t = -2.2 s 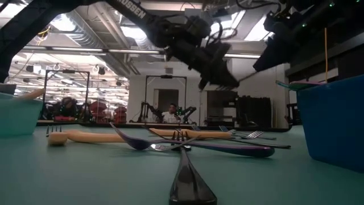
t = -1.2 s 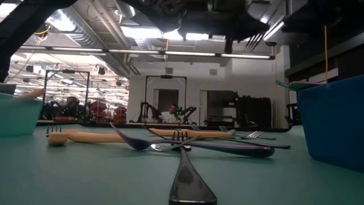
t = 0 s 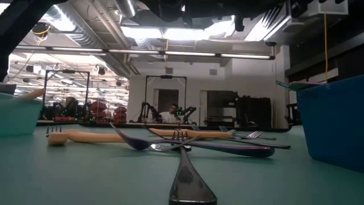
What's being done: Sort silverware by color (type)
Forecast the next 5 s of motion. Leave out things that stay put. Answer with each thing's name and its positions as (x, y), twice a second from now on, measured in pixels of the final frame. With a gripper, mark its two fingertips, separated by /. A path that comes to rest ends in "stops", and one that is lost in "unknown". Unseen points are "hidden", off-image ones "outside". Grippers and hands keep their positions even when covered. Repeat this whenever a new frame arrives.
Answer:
dark metal fork: (282, 5) (281, 5) (281, 6) (280, 8) (278, 14) (277, 21) (284, 29) (305, 39) (332, 50) (348, 56) hidden
robot's left gripper: outside outside outside (282, 3)/(283, 2) (279, 16)/(283, 11) (275, 30)/(279, 25) (271, 44)/(275, 41) (244, 87)/(247, 86) (227, 97)/(229, 96) (190, 77)/(190, 76) (153, 75)/(153, 73)
robot's right gripper: outside outside outside outside outside (268, 11)/(268, 11) (270, 18)/(270, 18) (283, 30)/(283, 30) (305, 45)/(305, 45) (334, 44)/(334, 44) outside

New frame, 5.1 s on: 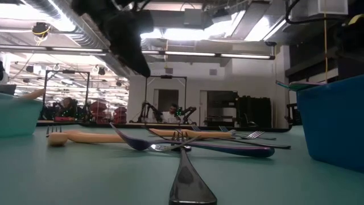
robot's left gripper: (149, 76)/(149, 74) (142, 74)/(141, 71) stops
robot's right gripper: outside outside outside outside outside outside outside outside (304, 27)/(302, 31) outside/(271, 5) (251, 16)/(249, 20)

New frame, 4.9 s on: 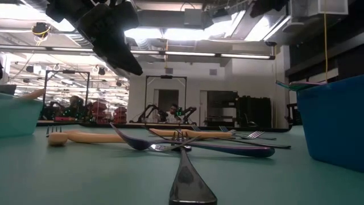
wooden-handled fork: (216, 135) (216, 135) (216, 135) (216, 135) (216, 135) (216, 135) (217, 135) (218, 135) (218, 135) (217, 123) (208, 87)
robot's right gripper: (255, 11)/(253, 16) (231, 47)/(229, 49) (230, 104)/(227, 103) (237, 131)/(233, 129) (235, 135)/(231, 133) (237, 140)/(233, 138) (236, 140)/(233, 139) (234, 139)/(233, 139) (234, 139)/(234, 139) (234, 127)/(233, 127) (230, 89)/(229, 89)

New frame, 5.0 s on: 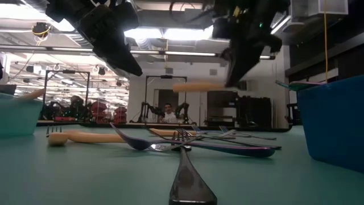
wooden-handled fork: (208, 87) (197, 59) (185, 31) (183, 26) (183, 26) (183, 26) (183, 25) (182, 24) stops
robot's left gripper: (141, 74)/(140, 72) (149, 66)/(148, 63) (166, 42)/(167, 39) (166, 46)/(168, 43) (167, 47)/(169, 45) (166, 49)/(170, 44) (170, 33)/(174, 28) (171, 31)/(175, 26) (173, 22)/(176, 16) (174, 19)/(176, 15) (175, 17)/(175, 16)
robot's right gripper: (230, 89)/(229, 89) (205, 50)/(205, 50) (192, 30)/(192, 30) (191, 28)/(191, 28) (191, 28)/(191, 28) (191, 28)/(191, 28) (190, 27)/(190, 27) stops

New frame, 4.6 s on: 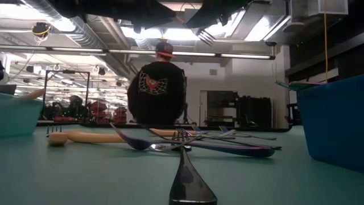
wooden-handled fork: (181, 22) (181, 22) (181, 22) (173, 37) (111, 31) (33, 26) (14, 49) (5, 75) (5, 91) (7, 95) (7, 95)
robot's left gripper: (174, 19)/(176, 15) (175, 17)/(175, 16) (174, 18)/(175, 17) (169, 31)/(170, 30) (123, 26)/(124, 23) (39, 26)/(41, 24) outside outside outside outside outside
robot's right gripper: (188, 25)/(188, 25) (189, 26)/(189, 26) (189, 26)/(189, 27) (195, 38)/(196, 39) (209, 55)/(209, 55) stops

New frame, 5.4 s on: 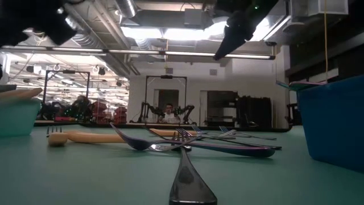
iridescent metal fork: (246, 135) (246, 135) (246, 135) (246, 135) (246, 135) (246, 135) (245, 135) (245, 135) (245, 134) (238, 128) (220, 110)
robot's left gripper: outside (117, 39)/(119, 34) (141, 37)/(142, 32) (146, 46)/(147, 41) stops
robot's right gripper: (215, 59)/(216, 59) (235, 50)/(235, 50) (244, 58)/(245, 58) (239, 96)/(241, 97) (239, 120)/(241, 120) (238, 129)/(240, 130) (237, 136)/(239, 135) (238, 136)/(239, 136) (239, 137)/(239, 137) (233, 131)/(233, 131) (214, 110)/(214, 110)

